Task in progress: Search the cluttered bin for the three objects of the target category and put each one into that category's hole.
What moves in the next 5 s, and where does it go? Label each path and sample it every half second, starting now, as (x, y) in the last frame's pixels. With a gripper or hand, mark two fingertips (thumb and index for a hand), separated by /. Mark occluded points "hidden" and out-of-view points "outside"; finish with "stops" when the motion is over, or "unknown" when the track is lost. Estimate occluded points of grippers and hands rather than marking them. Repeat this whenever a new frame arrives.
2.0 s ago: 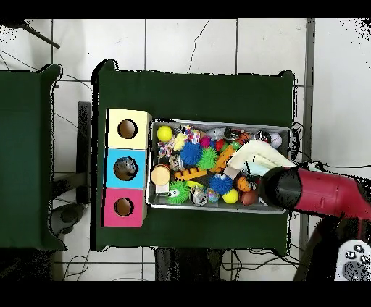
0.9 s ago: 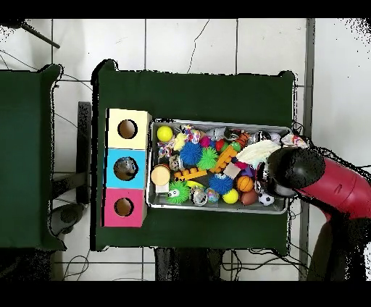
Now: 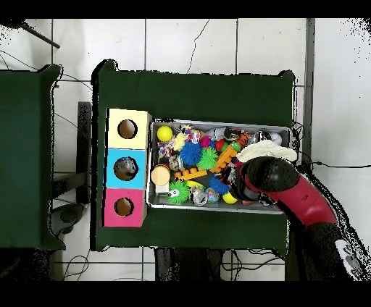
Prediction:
orange toy brick: (224, 159) (224, 159) (223, 156) (220, 155) (216, 157) (215, 158) (214, 158) hidden (216, 158) stops
small green ball: (235, 147) (235, 147) (235, 142) (233, 140) (230, 141) (228, 140) (226, 140) (226, 144) (229, 152) hidden hidden
gripper: (223, 178)/(233, 183) (227, 167)/(236, 171) (229, 157)/(238, 162) (232, 146)/(239, 152) (221, 137)/(229, 140) (220, 137)/(228, 140) (224, 138)/(224, 138) (226, 145)/(226, 145) (235, 158)/(235, 158) (248, 165)/(248, 165) (265, 172)/(265, 172)

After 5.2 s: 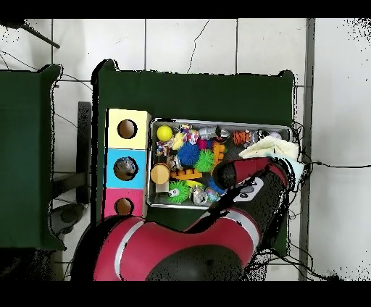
striped toy tiger: (241, 137) (241, 137) (240, 137) (240, 136) (240, 136) (239, 136) (238, 136) (238, 135) (237, 135) (234, 134) (233, 134)
purple toy block: hidden hidden hidden (243, 155) (238, 149) (237, 147) (236, 147) (235, 146) (233, 145) stops
gripper: (268, 174)/(268, 174) (262, 173)/(272, 171) (260, 173)/(271, 173) (262, 166)/(271, 170) (260, 164)/(269, 168) (252, 159)/(262, 162) (252, 160)/(262, 161) (251, 160)/(261, 161) (244, 160)/(254, 160) (232, 162)/(242, 163) (229, 163)/(240, 163)

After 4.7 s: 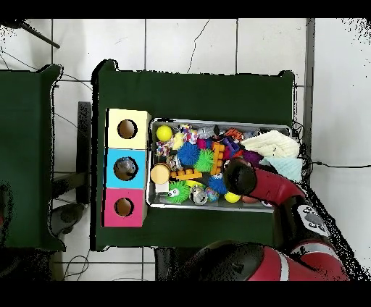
human hand: outside outside outside (97, 39)/(100, 57) (101, 38)/(101, 54) (94, 19)/(96, 31) outside outside outside outside outside
gripper: (231, 162)/(241, 162) (226, 164)/(236, 164) (223, 163)/(234, 163) (222, 156)/(234, 156) (230, 141)/(241, 141) (240, 125)/(252, 125) (248, 120)/(260, 120) (247, 121)/(258, 120) (241, 124)/(253, 124) stops

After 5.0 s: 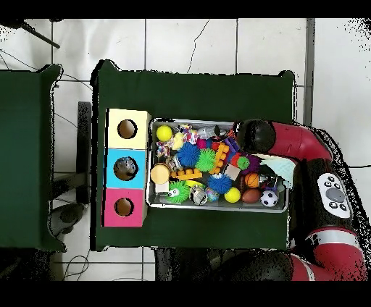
gripper: (241, 126)/(252, 125) (242, 127)/(253, 125) (242, 127)/(253, 125) (244, 129)/(254, 125) (246, 130)/(256, 126) (254, 131)/(265, 130) (255, 132)/(255, 132) (254, 132)/(258, 133) (253, 133)/(263, 135) stops

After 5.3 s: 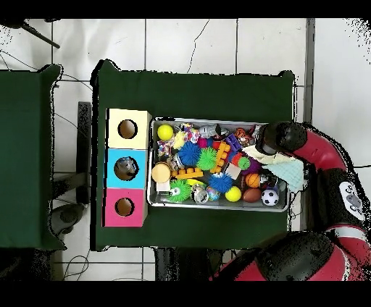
striped toy tiger: (242, 136) (237, 139) (233, 140) (229, 139) (228, 140) (226, 142) (226, 147) (227, 151) (229, 151) stops
purple toy block: (234, 142) (232, 145) (231, 151) (230, 152) (230, 153) (229, 156) (229, 161) (228, 163) hidden hidden hidden
gripper: (250, 134)/(259, 137) (242, 135)/(251, 139) (238, 137)/(246, 141) (232, 136)/(241, 139) (230, 136)/(239, 139) (229, 137)/(239, 139) (229, 141)/(240, 140) (230, 143)/(241, 142) (236, 143)/(247, 142) (243, 129)/(253, 126) (242, 130)/(252, 128)

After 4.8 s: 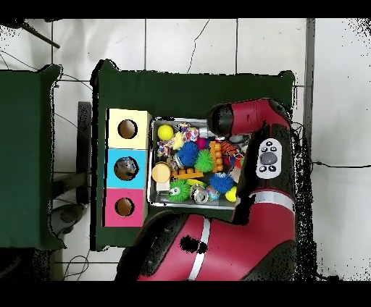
cream cloth: (268, 148) (268, 148) (269, 148) (270, 148) (270, 148) (270, 148) (271, 149) (273, 150) (274, 151) stops
gripper: (243, 129)/(254, 127) (240, 132)/(250, 131) (235, 142)/(246, 142) (239, 146)/(249, 146) (244, 137)/(254, 136) (243, 137)/(254, 136) (244, 145)/(254, 146) (249, 148)/(259, 150) stops

